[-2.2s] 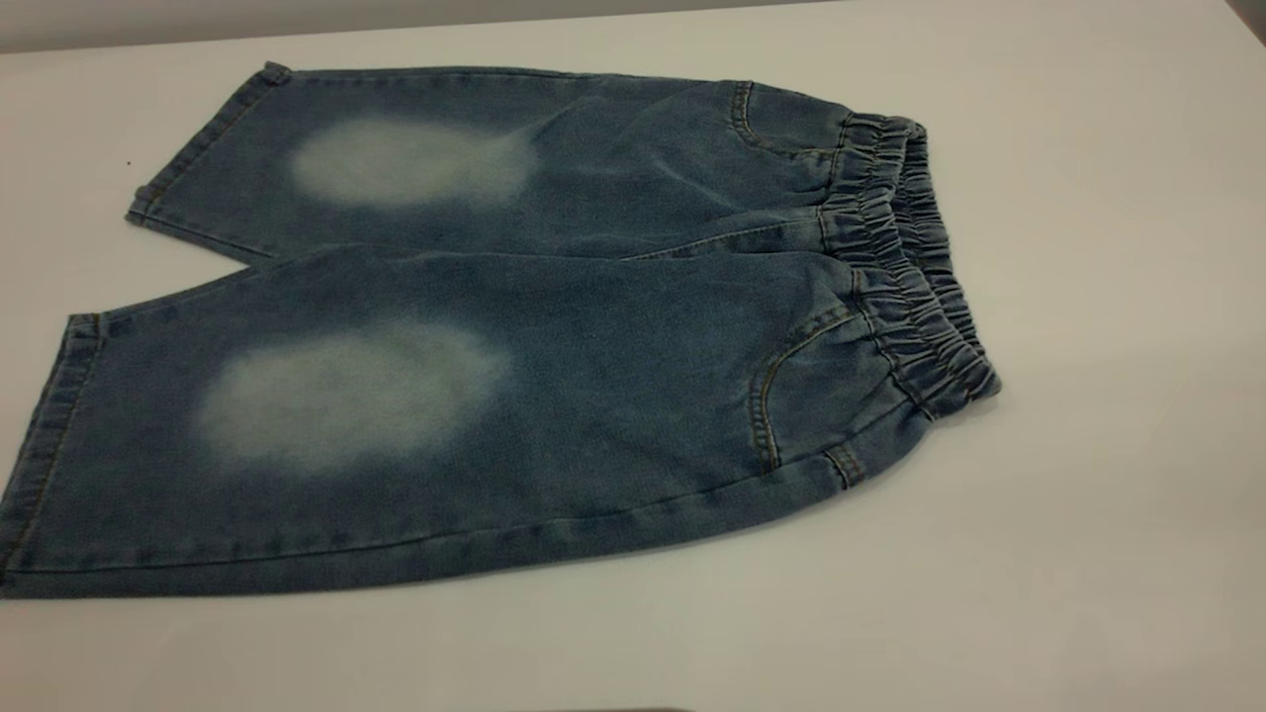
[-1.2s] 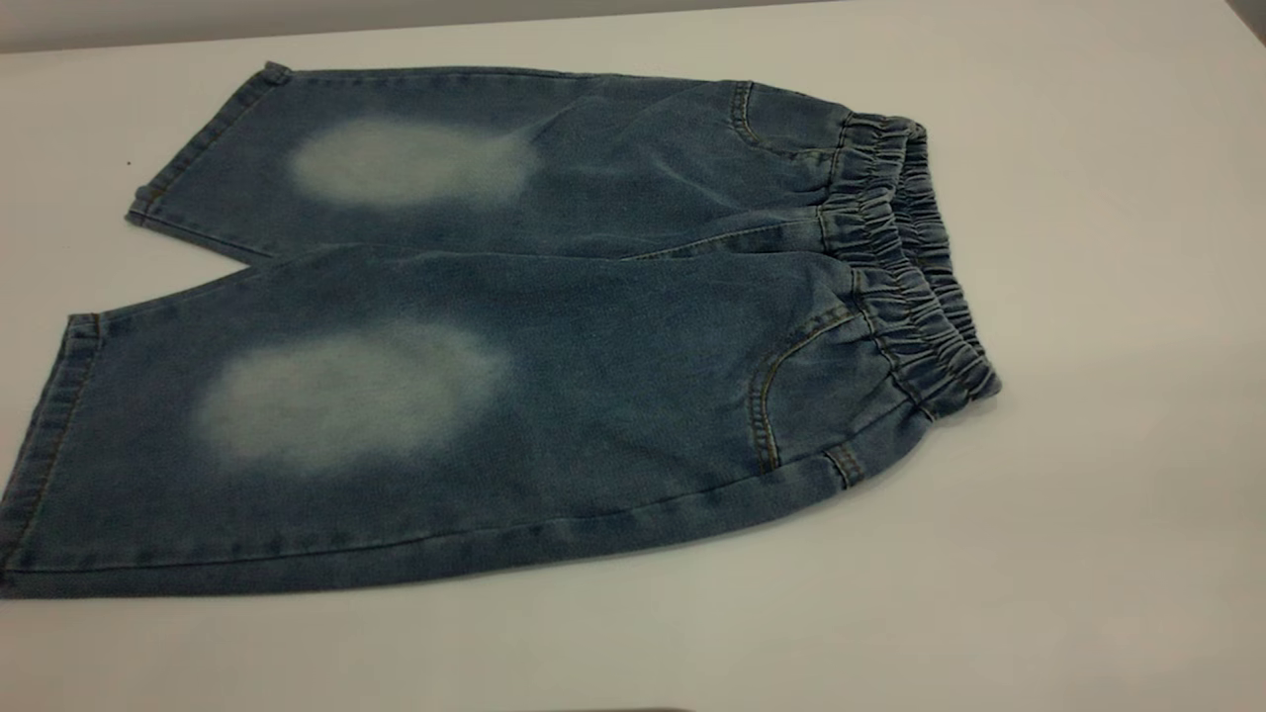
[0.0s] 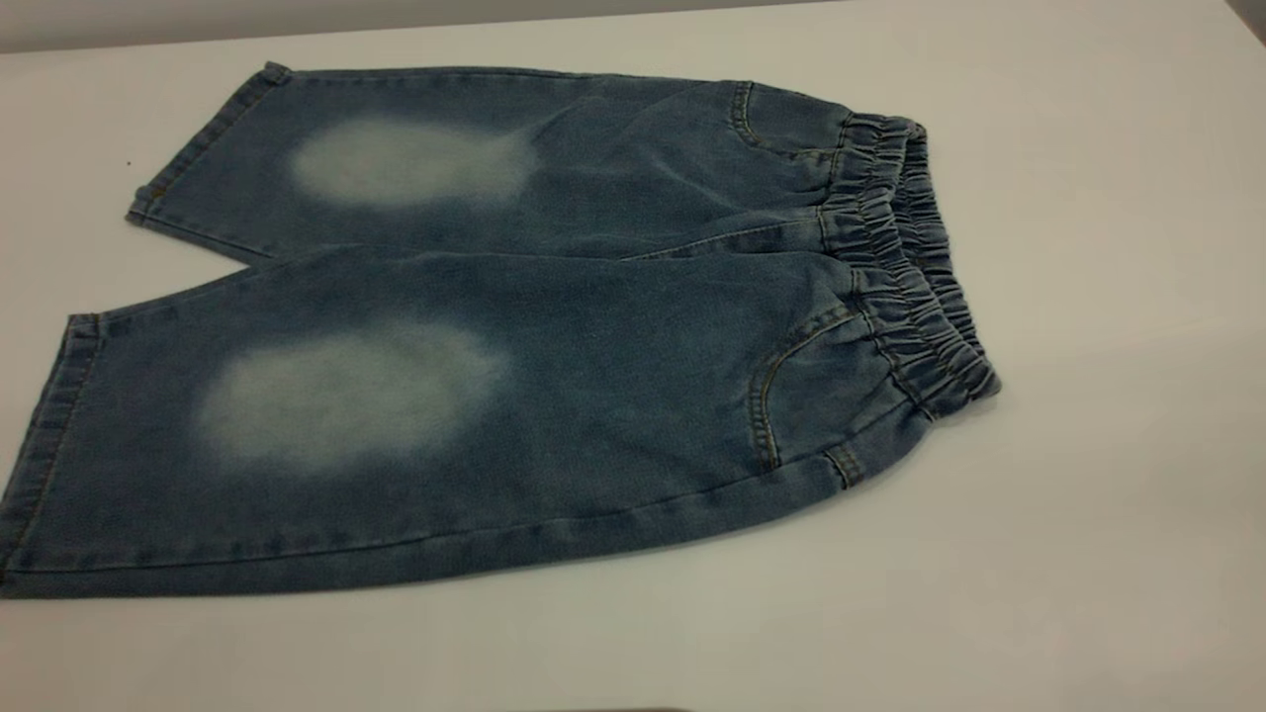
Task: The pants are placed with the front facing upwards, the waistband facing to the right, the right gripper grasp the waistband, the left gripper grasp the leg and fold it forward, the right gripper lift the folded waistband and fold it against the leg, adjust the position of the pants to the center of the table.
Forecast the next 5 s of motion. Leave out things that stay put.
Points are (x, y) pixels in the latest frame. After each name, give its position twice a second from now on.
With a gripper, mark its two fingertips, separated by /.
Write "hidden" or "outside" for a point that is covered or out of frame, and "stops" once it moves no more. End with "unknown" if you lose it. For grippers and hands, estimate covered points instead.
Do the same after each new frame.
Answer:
robot's left gripper: outside outside outside (107, 143)/(189, 153) (139, 150)/(220, 164) (139, 149)/(220, 163) (144, 146)/(225, 157) (144, 146)/(225, 157) (124, 157)/(204, 177) outside/(54, 360) (31, 463)/(83, 524)
robot's right gripper: outside outside (1095, 250)/(1197, 295) (907, 329)/(980, 382) (875, 371)/(945, 418) (889, 362)/(960, 402) (876, 343)/(942, 378) (874, 334)/(934, 367) (902, 348)/(925, 361) (911, 350)/(915, 353) (911, 349)/(915, 351)

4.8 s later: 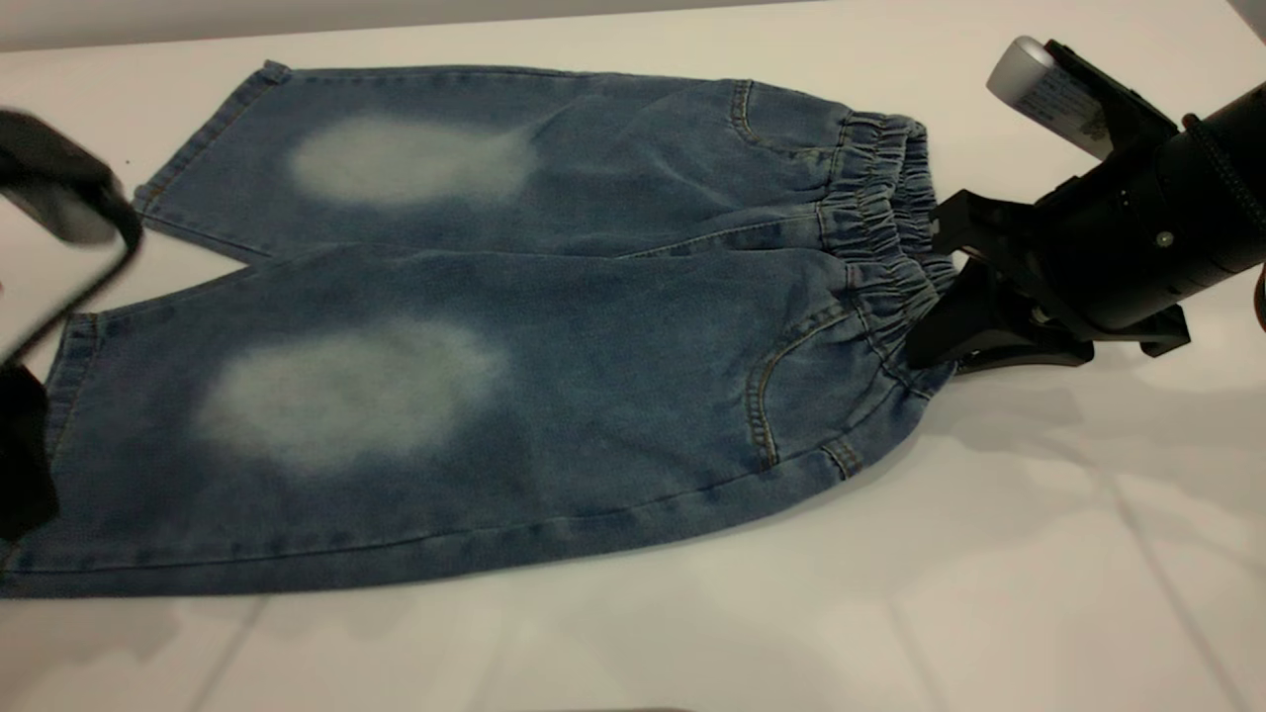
blue denim pants: (494, 330) (494, 330) (494, 330) (494, 330) (495, 325) (509, 296) (537, 254) (537, 247) (553, 237) (580, 236) (589, 234)
robot's left gripper: outside/(49, 470) (60, 494)/(110, 556) (70, 494)/(122, 555) (32, 507)/(89, 567) (60, 547)/(67, 555) (36, 367)/(40, 371) outside outside outside (288, 5)/(298, 12) outside/(343, 23)
robot's right gripper: (911, 349)/(915, 352) (911, 349)/(916, 351) (910, 349)/(916, 352) (910, 349)/(917, 352) (909, 349)/(917, 352) (914, 314)/(922, 317) (980, 379)/(990, 383) (951, 287)/(961, 297) (937, 215)/(945, 225) (928, 203)/(939, 218) (872, 117)/(923, 214)

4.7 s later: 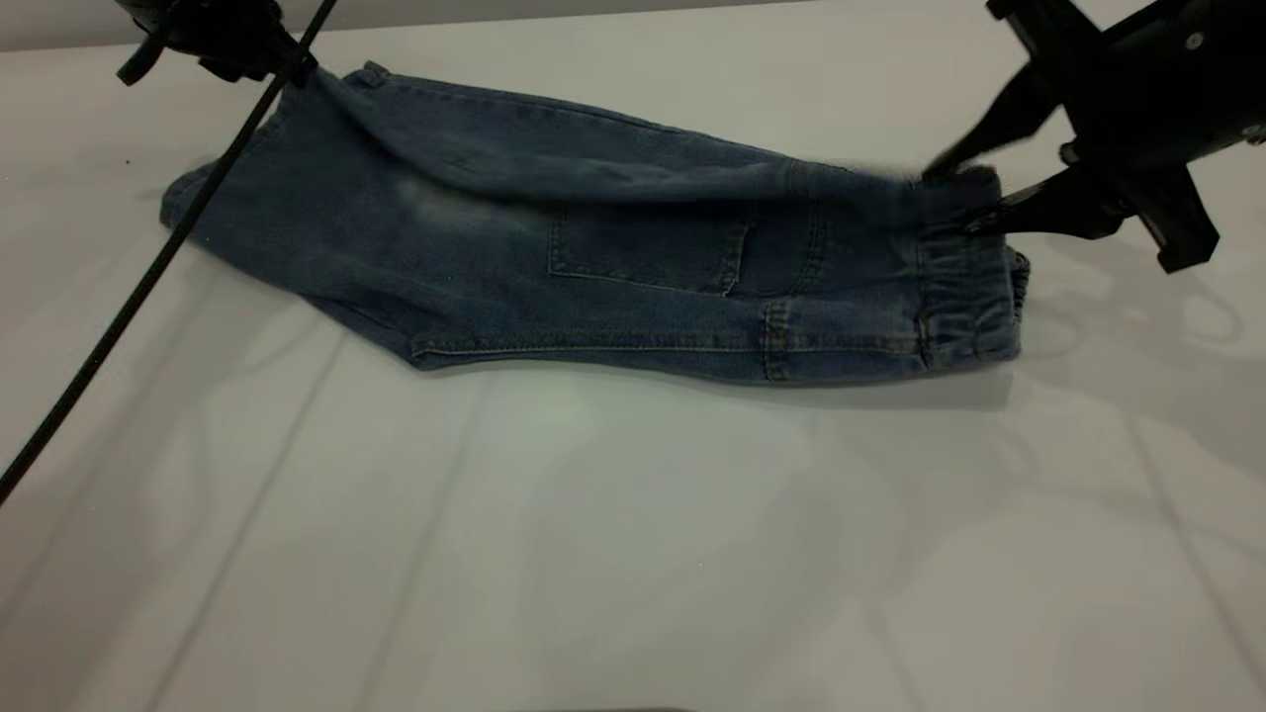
blue denim pants: (589, 235) (589, 233) (589, 231) (589, 232) (589, 227) (584, 187) (631, 201) (632, 198) (661, 198) (642, 201) (600, 218)
robot's left gripper: (286, 5)/(315, 24) outside/(371, 17) outside/(458, 19) (460, 5)/(521, 40) (551, 37)/(612, 73) (679, 181)/(737, 219) (774, 229)/(823, 268) (638, 205)/(686, 237) (667, 185)/(716, 216) outside outside
robot's right gripper: (933, 172)/(959, 211) (850, 158)/(907, 260) (895, 295)/(965, 376) (906, 271)/(965, 348) (935, 293)/(940, 299) (905, 22)/(909, 27) outside outside outside outside outside

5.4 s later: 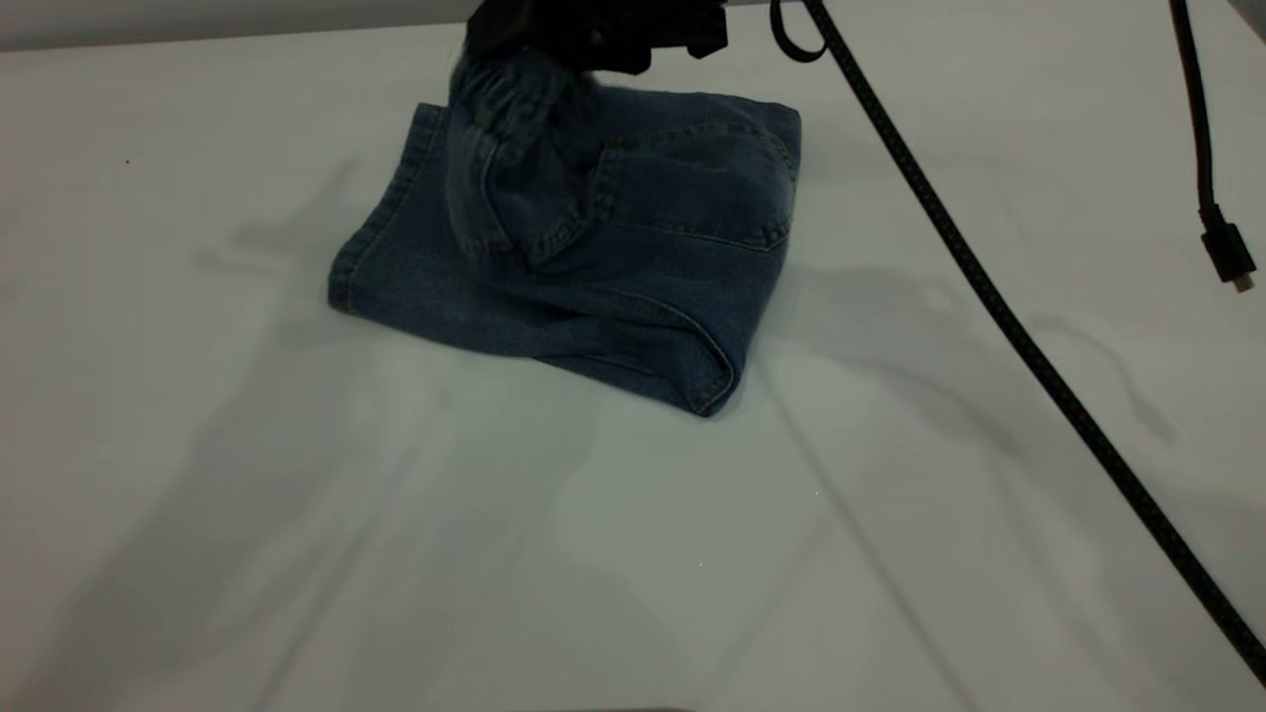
blue denim pants: (582, 231) (559, 235) (558, 235) (555, 242) (552, 249) (598, 271) (615, 279) stops
robot's right gripper: (478, 28)/(508, 42) outside (412, 116)/(489, 149) (398, 224)/(452, 269) (406, 284)/(465, 321) (491, 377)/(566, 384) (433, 194)/(506, 197) outside outside outside outside

